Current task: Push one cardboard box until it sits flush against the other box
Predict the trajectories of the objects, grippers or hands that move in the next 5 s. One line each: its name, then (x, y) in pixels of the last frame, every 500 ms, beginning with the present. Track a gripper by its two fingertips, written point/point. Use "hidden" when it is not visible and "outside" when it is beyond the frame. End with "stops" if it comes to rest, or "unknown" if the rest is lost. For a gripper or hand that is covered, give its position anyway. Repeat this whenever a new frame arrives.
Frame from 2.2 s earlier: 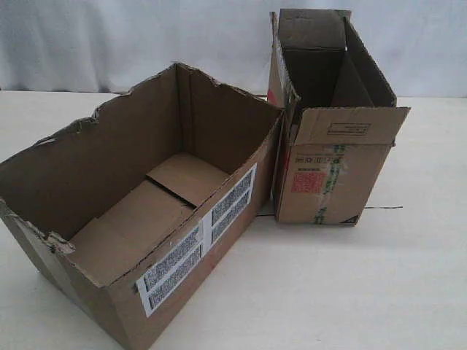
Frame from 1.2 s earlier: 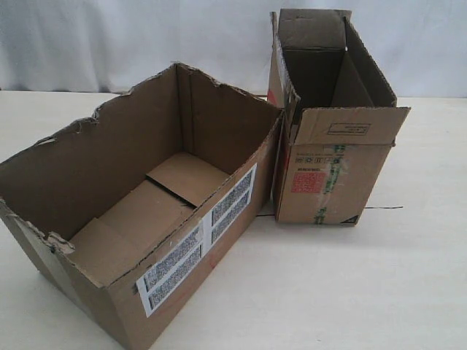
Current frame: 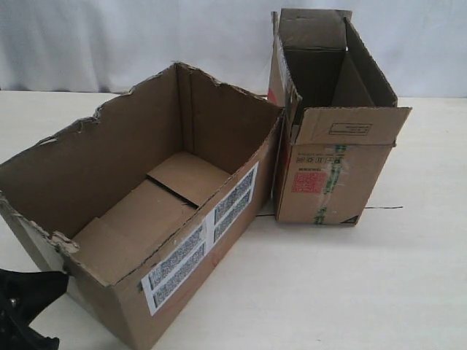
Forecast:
wide torn cardboard box: (144, 202) (149, 194) (154, 187) (158, 179) (158, 179) (158, 179) (158, 179) (168, 187) (177, 194) stops
narrow cardboard box with green tape: (334, 119) (338, 119) (342, 118) (345, 118) stops
robot's left gripper: (61, 283)/(61, 283) (91, 252)/(91, 252) (95, 233)/(95, 233) (71, 234)/(71, 234) (61, 150)/(61, 150) outside (6, 137)/(6, 137) (44, 154)/(44, 154) (66, 173)/(66, 173) outside (45, 331)/(45, 331)

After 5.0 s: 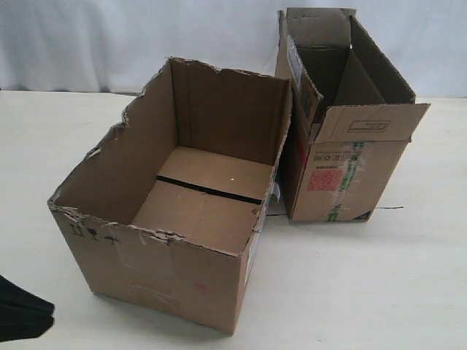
wide torn cardboard box: (177, 194) (177, 194) (188, 172) (198, 150) (208, 128) (209, 123) stops
robot's left gripper: (45, 331)/(45, 331) (160, 292)/(160, 292) (187, 225)/(187, 225) (203, 189)/(203, 189) (228, 159)/(228, 159) (227, 146)/(227, 146) (201, 80)/(201, 80) outside outside outside outside

